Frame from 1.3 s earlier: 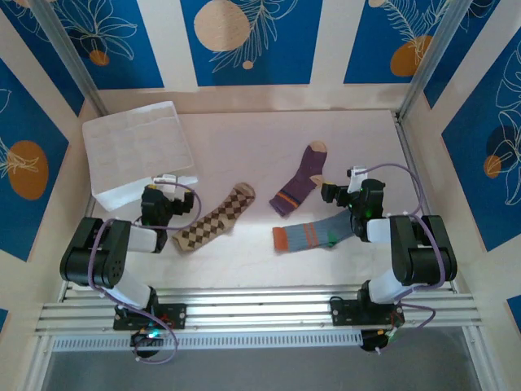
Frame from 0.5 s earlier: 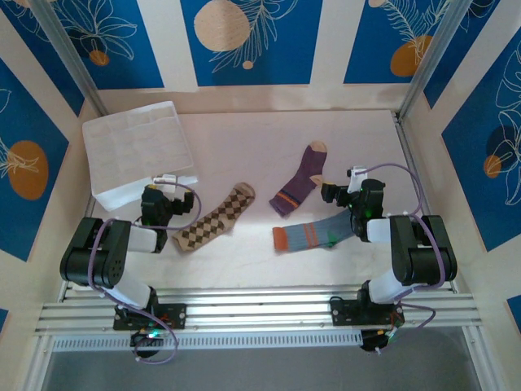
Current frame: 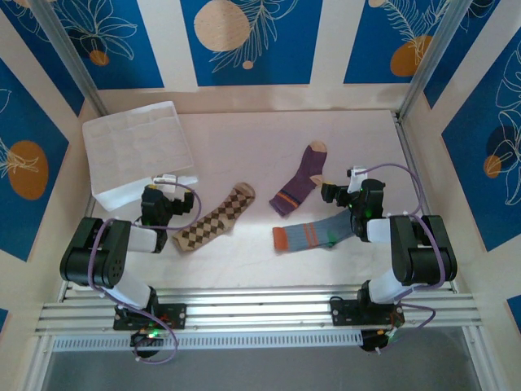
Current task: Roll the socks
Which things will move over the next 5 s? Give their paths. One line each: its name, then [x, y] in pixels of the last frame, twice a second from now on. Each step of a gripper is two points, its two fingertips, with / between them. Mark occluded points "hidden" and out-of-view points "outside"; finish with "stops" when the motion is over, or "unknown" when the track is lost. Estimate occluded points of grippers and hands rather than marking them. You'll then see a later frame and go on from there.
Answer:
brown argyle sock: [217, 220] [217, 220] [217, 220] [218, 218] [227, 210] [236, 209] [236, 209] [235, 211] [240, 212] [249, 215] [253, 215]
robot's left gripper: [159, 186]/[187, 189] [156, 185]/[184, 188] [151, 180]/[172, 179] [179, 230]/[189, 228] [201, 240]/[210, 239] [217, 230]/[228, 229] [187, 230]/[198, 225] [187, 236]/[197, 231] [209, 232]/[218, 235] [233, 239]/[239, 250] [247, 244]/[251, 255]
robot's right gripper: [327, 183]/[352, 181] [328, 183]/[353, 181] [307, 163]/[333, 161] [242, 203]/[252, 199] [244, 187]/[251, 184] [252, 191]/[259, 186] [224, 245]/[229, 231] [220, 251]/[220, 247] [235, 244]/[235, 243] [255, 252]/[255, 252] [258, 248]/[258, 248]

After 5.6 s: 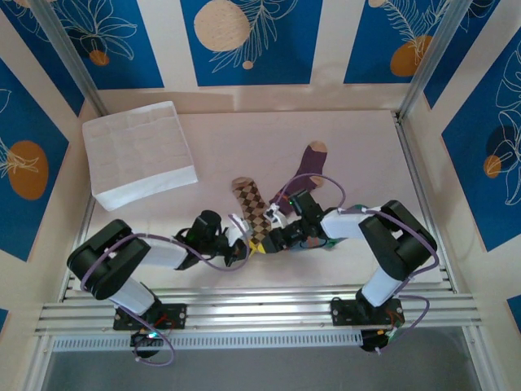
blue sock with orange stripes: [322, 231] [324, 231] [325, 229] [325, 229] [325, 229] [325, 229] [331, 229] [336, 230] stops
robot's left gripper: [255, 249]/[255, 249] [252, 248]/[252, 248] [252, 246]/[252, 246] [247, 234]/[249, 239] [253, 238]/[254, 246] [258, 239]/[258, 249] [264, 246]/[264, 246] [265, 252]/[265, 252] [262, 247]/[262, 247] [260, 240]/[260, 240] [255, 233]/[256, 236]
robot's right gripper: [260, 249]/[264, 247] [261, 245]/[267, 242] [260, 244]/[266, 241] [262, 239]/[265, 238] [264, 239]/[266, 238] [265, 239]/[267, 239] [269, 241]/[277, 241] [271, 239]/[277, 239] [266, 242]/[272, 242] [267, 241]/[271, 240] [270, 237]/[271, 237]

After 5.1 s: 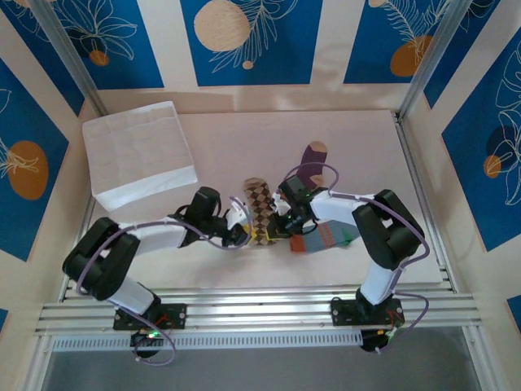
brown argyle sock: [261, 212] [262, 213] [263, 213] [266, 217] [269, 221] stops
robot's left gripper: [255, 233]/[256, 237] [262, 235]/[261, 246] [262, 240]/[262, 245] [270, 248]/[270, 248] [271, 248]/[271, 248] [268, 245]/[268, 245] [266, 243]/[266, 243] [257, 241]/[259, 246] [255, 239]/[256, 253] [259, 241]/[259, 253] [263, 249]/[263, 250]
robot's right gripper: [270, 237]/[271, 237] [271, 238]/[272, 238] [272, 240]/[273, 240] [278, 237]/[287, 238] [275, 236]/[282, 237] [274, 237]/[280, 238] [273, 239]/[276, 239] [269, 240]/[269, 240] [268, 240]/[268, 240] [268, 242]/[268, 242] [265, 242]/[273, 242]

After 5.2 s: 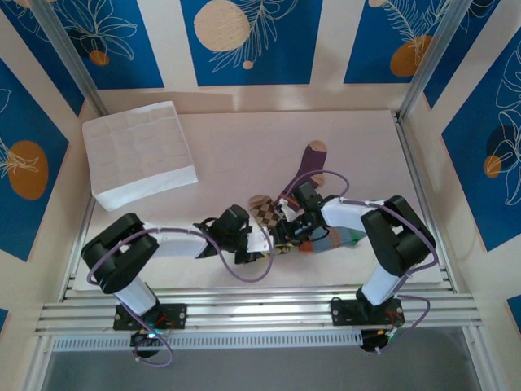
robot's left gripper: [266, 251]/[266, 252] [266, 250]/[267, 250] [266, 248]/[266, 249] [258, 244]/[259, 248] [263, 239]/[263, 250] [266, 242]/[265, 253] [266, 246]/[266, 246] [268, 251]/[268, 251] [269, 249]/[269, 249] [268, 245]/[268, 245] [257, 239]/[259, 245]
robot's right gripper: [270, 244]/[277, 244] [273, 244]/[281, 244] [275, 244]/[282, 244] [274, 242]/[275, 242] [271, 242]/[273, 242] [270, 242]/[272, 243] [268, 241]/[274, 242] [279, 235]/[287, 236] [271, 241]/[279, 241] [273, 241]/[275, 241] [272, 240]/[273, 240]

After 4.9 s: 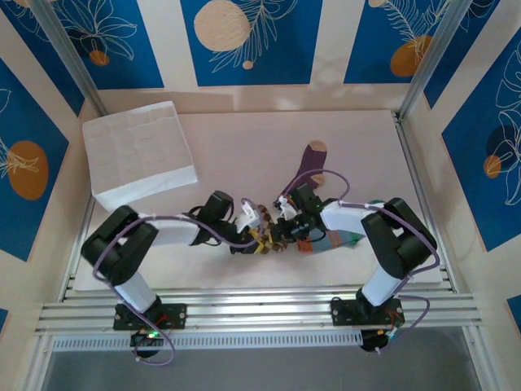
robot's left gripper: [260, 241]/[262, 246] [262, 240]/[263, 253] [265, 245]/[265, 250] [269, 252]/[269, 253] [268, 250]/[268, 250] [267, 247]/[267, 247] [262, 245]/[264, 248] [265, 244]/[266, 257] [269, 241]/[270, 253] [266, 244]/[267, 254] [263, 247]/[265, 258]

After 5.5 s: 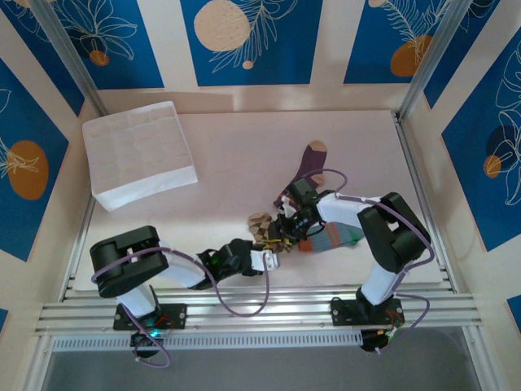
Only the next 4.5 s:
brown argyle sock: [269, 235] [270, 235] [272, 236] [276, 236] [279, 234] [280, 232] [278, 231] stops
robot's left gripper: [269, 249]/[269, 249] [269, 252]/[269, 253] [267, 255]/[267, 255] [268, 248]/[268, 249] [273, 243]/[273, 243] [274, 240]/[274, 240] [271, 238]/[273, 241] [262, 235]/[264, 241] [266, 240]/[267, 252] [271, 242]/[271, 242]
robot's right gripper: [269, 240]/[277, 242] [269, 233]/[272, 233] [270, 232]/[271, 232] [269, 229]/[273, 230] [277, 221]/[285, 223] [280, 233]/[288, 235] [280, 234]/[281, 234] [278, 234]/[280, 234] stops

